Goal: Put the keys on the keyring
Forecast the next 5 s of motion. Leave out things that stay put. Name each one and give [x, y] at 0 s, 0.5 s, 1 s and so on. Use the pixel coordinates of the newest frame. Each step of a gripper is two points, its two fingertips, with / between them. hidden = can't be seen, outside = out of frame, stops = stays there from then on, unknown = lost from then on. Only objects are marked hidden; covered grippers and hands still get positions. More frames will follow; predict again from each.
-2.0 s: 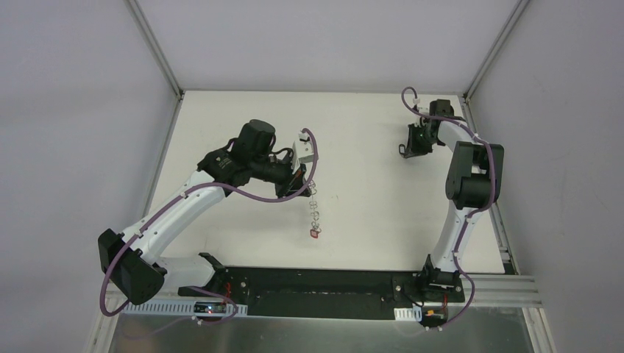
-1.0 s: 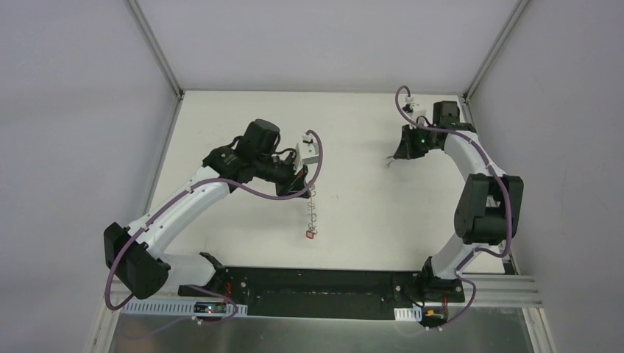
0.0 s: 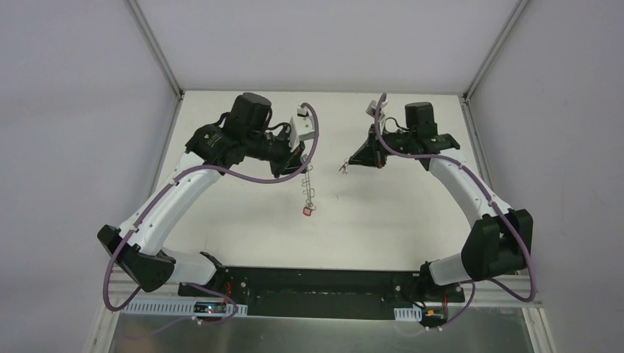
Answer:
large metal keyring with red tag: [307, 185] [300, 182] [305, 190] [309, 198] [312, 197] stops
key with black tag: [344, 167] [334, 174] [323, 186] [320, 190] stops
robot's left gripper: [308, 170]/[308, 170] [300, 166]/[300, 166] [302, 169]/[302, 169] [306, 182]/[306, 182] stops
robot's right gripper: [350, 161]/[350, 161] [337, 168]/[337, 168] [327, 181]/[327, 181] [323, 183]/[323, 183] stops

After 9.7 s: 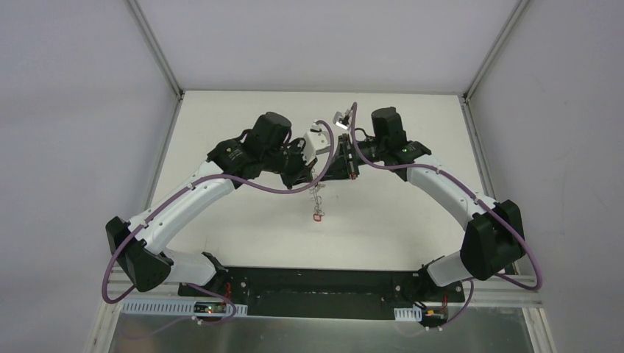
key with black tag: [319, 185] [319, 185] [319, 184] [318, 184] [318, 184] [317, 184] [315, 186] [320, 190] [324, 186] [329, 190] [332, 192]
robot's left gripper: [313, 180]/[313, 180] [313, 180]/[313, 180] [313, 178]/[313, 178] [312, 177]/[312, 177] [313, 176]/[313, 176] [315, 176]/[315, 176] [315, 178]/[315, 178] [315, 181]/[315, 181] [322, 180]/[322, 180] [326, 178]/[326, 178] [327, 177]/[327, 177]

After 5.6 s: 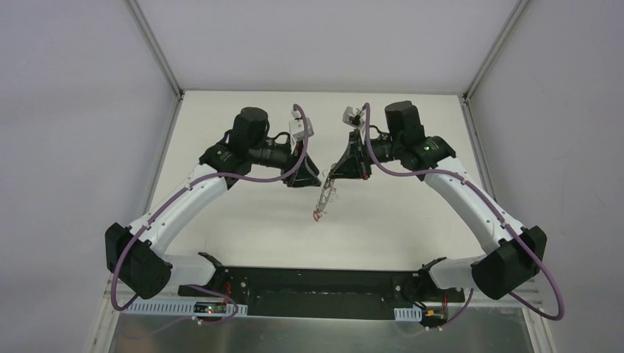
robot's left gripper: [320, 173]/[322, 182] [320, 173]/[321, 185] [323, 173]/[323, 181] [324, 174]/[324, 181] [325, 177]/[325, 178] [325, 178]/[325, 178] [329, 174]/[329, 174] [332, 169]/[332, 169] [332, 168]/[332, 168] [332, 169]/[332, 169] [326, 171]/[327, 179]

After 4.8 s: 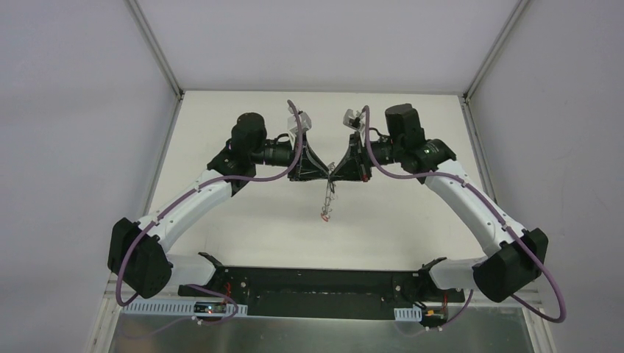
large metal keyring with red tag: [329, 191] [324, 197] stops
robot's left gripper: [329, 171]/[330, 174] [322, 176]/[322, 186] [324, 178]/[324, 183] [326, 180]/[326, 181] stops

